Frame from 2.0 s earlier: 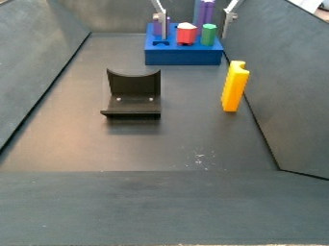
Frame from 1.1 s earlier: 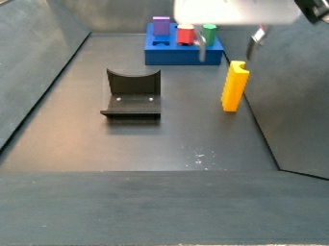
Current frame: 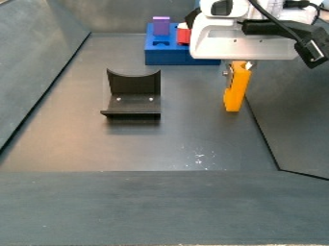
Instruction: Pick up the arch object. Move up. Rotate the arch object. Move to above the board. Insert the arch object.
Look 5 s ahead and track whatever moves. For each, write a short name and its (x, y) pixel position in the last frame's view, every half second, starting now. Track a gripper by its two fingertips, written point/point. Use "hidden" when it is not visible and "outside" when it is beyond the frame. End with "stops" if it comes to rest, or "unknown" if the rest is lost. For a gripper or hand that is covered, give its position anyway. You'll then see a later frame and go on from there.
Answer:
yellow arch block: (236, 86) (237, 85) (238, 83) (237, 72) (233, 55) (224, 35) (224, 11) (226, 4) stops
gripper: (225, 86)/(241, 86) (225, 85)/(241, 85) (225, 85)/(241, 85) (227, 72)/(244, 72) (222, 56)/(240, 56) (210, 34)/(229, 34) (209, 9)/(230, 9) outside/(233, 0) outside/(233, 2) outside/(231, 3) outside/(228, 3)

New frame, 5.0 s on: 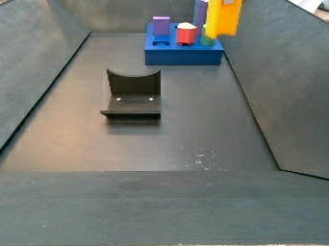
yellow arch block: (225, 5) (225, 5) (223, 18) (219, 40) (215, 60) (212, 75) (209, 84) stops
gripper: outside/(228, 3) outside/(226, 3) (218, 11)/(224, 18) (214, 36)/(219, 44) (211, 55)/(215, 63) (208, 69)/(212, 78) (204, 73)/(212, 92) (206, 58)/(215, 76) (208, 41)/(221, 58) (202, 43)/(228, 58) (197, 45)/(233, 56)

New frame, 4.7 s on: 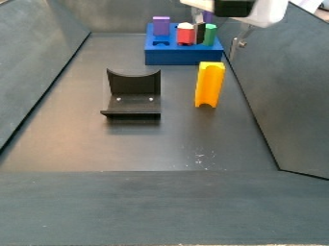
yellow arch block: (209, 84) (209, 84) (209, 84) (209, 84) (209, 84) (210, 84) (225, 76) (243, 56) (260, 30) (270, 13) (278, 0)
gripper: (200, 44)/(230, 58) (196, 46)/(234, 55) (194, 48)/(235, 52) (194, 52)/(235, 52) (193, 68)/(231, 68) (198, 80)/(221, 80) (214, 74)/(231, 74) (232, 51)/(252, 51) (247, 27)/(269, 27) outside outside

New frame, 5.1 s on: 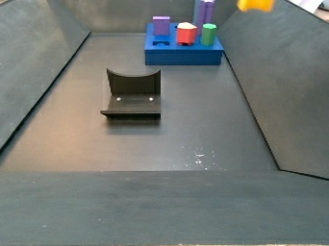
yellow arch block: (264, 0) hidden hidden hidden hidden hidden (161, 20) (162, 23) (162, 25) (163, 29) (163, 34)
gripper: outside outside outside outside outside outside (154, 14)/(167, 13) (155, 20)/(167, 19) (155, 22)/(167, 21) (152, 22)/(165, 21) (157, 29)/(169, 29)

